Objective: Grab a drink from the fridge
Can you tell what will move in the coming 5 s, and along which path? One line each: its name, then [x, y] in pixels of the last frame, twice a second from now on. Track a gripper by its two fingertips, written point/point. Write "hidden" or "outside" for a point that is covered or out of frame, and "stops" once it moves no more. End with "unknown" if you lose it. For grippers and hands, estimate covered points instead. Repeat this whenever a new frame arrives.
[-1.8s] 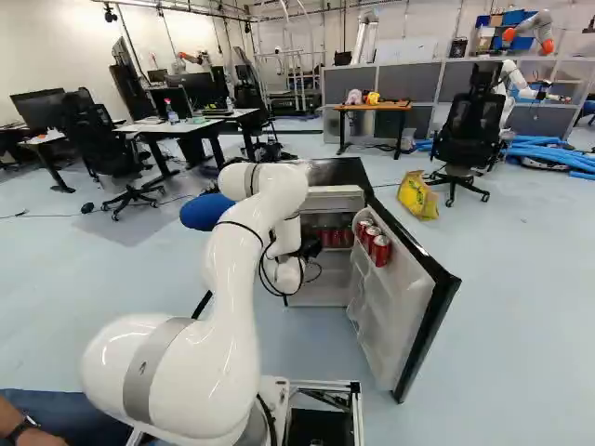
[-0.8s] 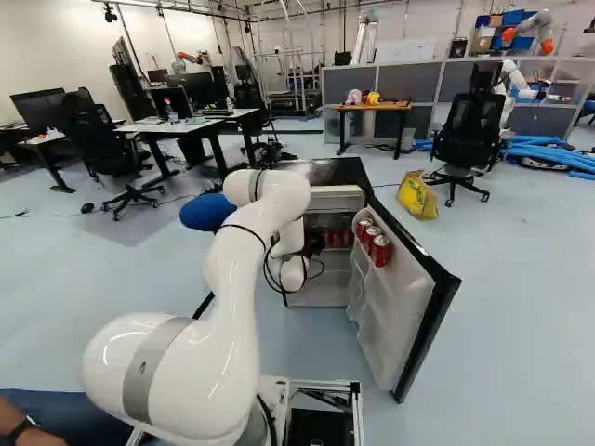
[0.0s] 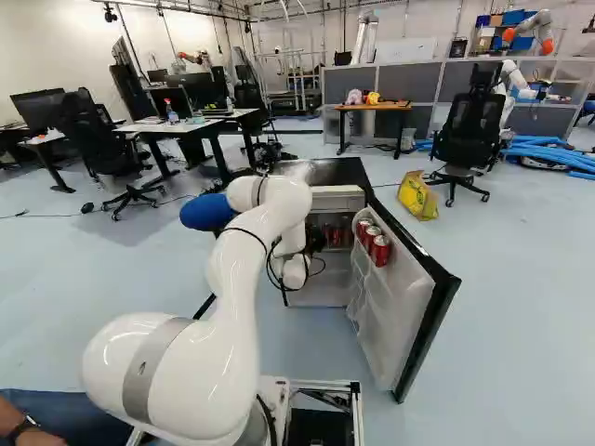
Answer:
red soda can: [314, 236] [314, 236] [314, 236] [313, 237] [310, 238] [306, 239] [302, 240] [298, 239] [296, 237] [294, 231] [293, 225]
robot gripper: [304, 236]/[325, 236] [307, 236]/[321, 236] [309, 236]/[320, 236] [307, 237]/[319, 237] [303, 238]/[317, 238] [298, 239]/[314, 239] [294, 240]/[310, 240] [290, 240]/[308, 240] [286, 238]/[306, 238] [284, 232]/[305, 232] [283, 226]/[304, 226]

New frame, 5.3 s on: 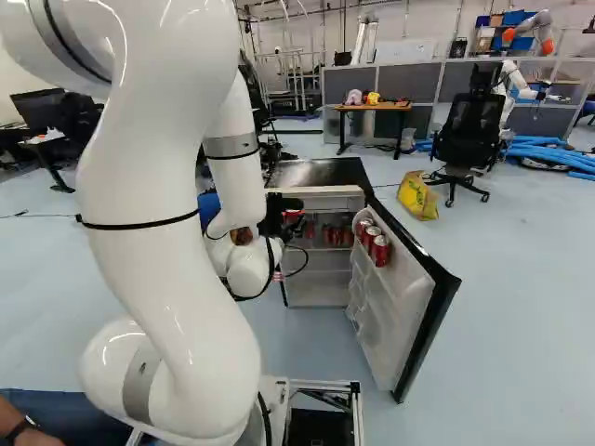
red soda can: [292, 222] [292, 216] [291, 208] [292, 200] [292, 191] [293, 183] [295, 177] [296, 173] [298, 169] stops
robot gripper: [282, 223]/[303, 223] [282, 216]/[303, 216] [281, 210]/[303, 210] [281, 201]/[303, 201] [282, 193]/[304, 193] [283, 184]/[305, 184] [285, 178]/[306, 178] [287, 173]/[307, 173] [288, 169]/[308, 169] stops

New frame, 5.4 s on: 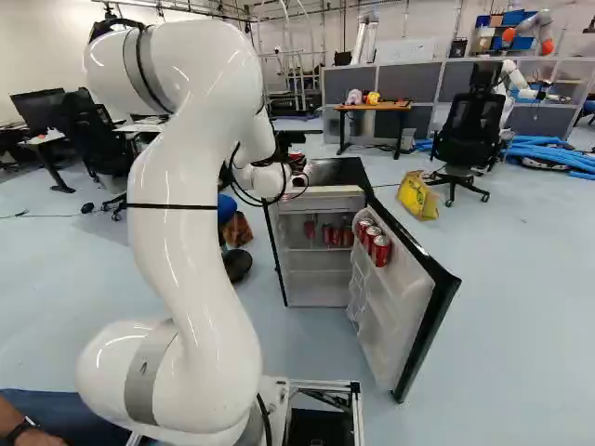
robot gripper: [287, 164]/[305, 164] [287, 165]/[305, 165] [287, 165]/[305, 165] [287, 165]/[305, 165] [283, 165]/[309, 165] [280, 166]/[312, 166] [279, 166]/[313, 166] [278, 169]/[315, 169] [277, 172]/[317, 172] [277, 176]/[320, 176] [281, 182]/[327, 185]

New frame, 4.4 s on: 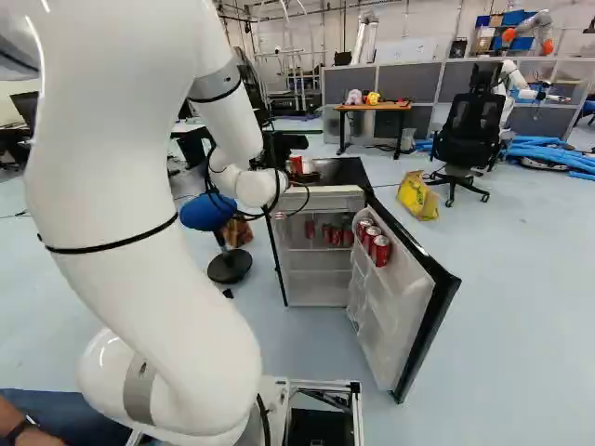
robot gripper: [276, 175]/[319, 175] [280, 181]/[326, 183] [288, 180]/[336, 185] [300, 176]/[349, 183] [317, 173]/[364, 184] [337, 173]/[379, 187] [353, 176]/[392, 194] [367, 180]/[404, 202] [381, 185]/[416, 211] [392, 189]/[424, 220] [397, 192]/[428, 225]

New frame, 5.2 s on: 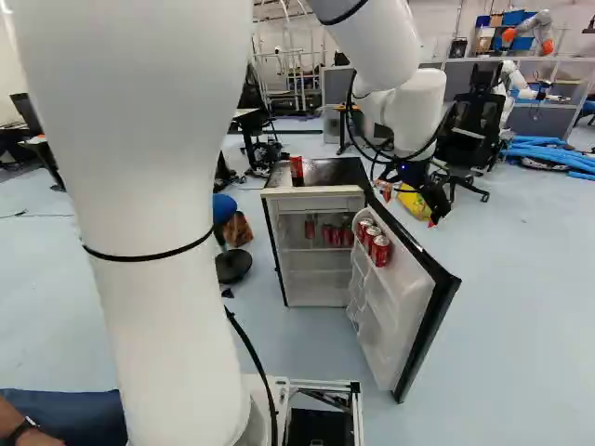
black mini fridge door: [397, 292] [397, 292] [397, 292] [397, 292] [397, 292] [397, 292] [393, 292] [385, 294] [371, 295] [355, 294] [342, 291]
robot gripper: [398, 192]/[430, 227] [403, 194]/[437, 228] [409, 195]/[444, 230] [414, 204]/[449, 238] [408, 216]/[441, 250] [404, 224]/[436, 258] [399, 229]/[430, 264] [394, 231]/[423, 267] [386, 234]/[415, 270] [375, 235]/[403, 271] [362, 235]/[390, 271]

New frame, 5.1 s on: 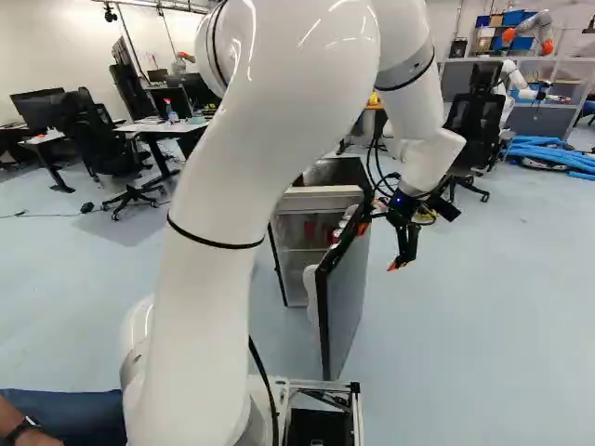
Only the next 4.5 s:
black mini fridge door: [339, 291] [332, 287] [326, 283] [321, 279] [318, 275] [317, 270] [316, 265] [315, 261] [316, 258] [317, 256]
robot gripper: [359, 235]/[387, 270] [344, 237]/[373, 270] [331, 237]/[359, 268] [319, 237]/[348, 266] [309, 236]/[340, 262] [302, 232]/[334, 256] [298, 226]/[330, 248] [296, 220]/[328, 240] [296, 216]/[328, 235] [296, 211]/[327, 229]

